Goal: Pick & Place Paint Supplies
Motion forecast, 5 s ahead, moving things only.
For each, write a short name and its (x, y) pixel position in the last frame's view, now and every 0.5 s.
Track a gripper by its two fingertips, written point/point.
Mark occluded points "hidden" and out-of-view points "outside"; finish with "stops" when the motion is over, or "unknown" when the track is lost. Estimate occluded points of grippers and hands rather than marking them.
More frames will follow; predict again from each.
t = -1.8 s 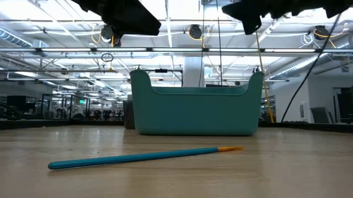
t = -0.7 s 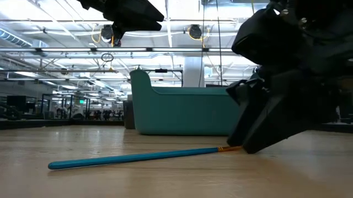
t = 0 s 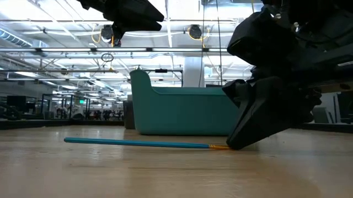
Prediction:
blue paintbrush: (150, 144) (157, 131) (164, 118) (178, 92) (180, 86) (179, 85) (172, 75) (161, 58) (163, 33) (176, 20) (189, 28)
robot's left gripper: (161, 26)/(163, 18) (161, 26)/(163, 18) (157, 14)/(158, 4) (126, 36)/(126, 29) (97, 60)/(96, 55) (86, 58)/(81, 52) stops
robot's right gripper: (250, 144)/(250, 144) (242, 123)/(242, 123) (243, 85)/(243, 85) (253, 51)/(253, 51) (249, 43)/(249, 43) (248, 42)/(248, 42) (247, 40)/(247, 40) (233, 28)/(233, 28) (216, 22)/(216, 22) outside outside

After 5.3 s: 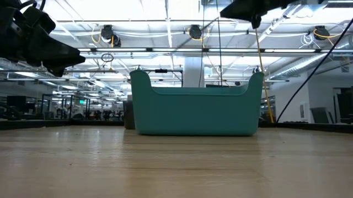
blue paintbrush: (197, 33) (204, 50) (221, 73) (229, 89) hidden hidden hidden hidden hidden hidden hidden
robot's right gripper: (223, 11)/(223, 11) (228, 25)/(228, 25) (236, 46)/(236, 46) (243, 67)/(243, 67) (242, 78)/(242, 78) (243, 81)/(245, 82) (242, 58)/(244, 62) (255, 33)/(254, 39) (267, 36)/(266, 43) (269, 61)/(270, 66) (270, 55)/(268, 62)

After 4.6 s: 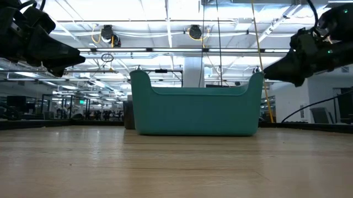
robot's left gripper: (85, 59)/(79, 53) (85, 59)/(79, 53) (85, 59)/(79, 53) (85, 59)/(79, 53) (85, 59)/(79, 53) (85, 59)/(79, 53) (85, 59)/(79, 53) (85, 59)/(79, 53) (87, 35)/(81, 26) (92, 53)/(88, 47) (88, 51)/(83, 44)
robot's right gripper: (269, 65)/(270, 70) (272, 53)/(269, 60) (280, 28)/(273, 36) (281, 28)/(274, 35) (280, 58)/(275, 61) (285, 58)/(278, 61) (287, 58)/(279, 61) (285, 53)/(278, 57) stops

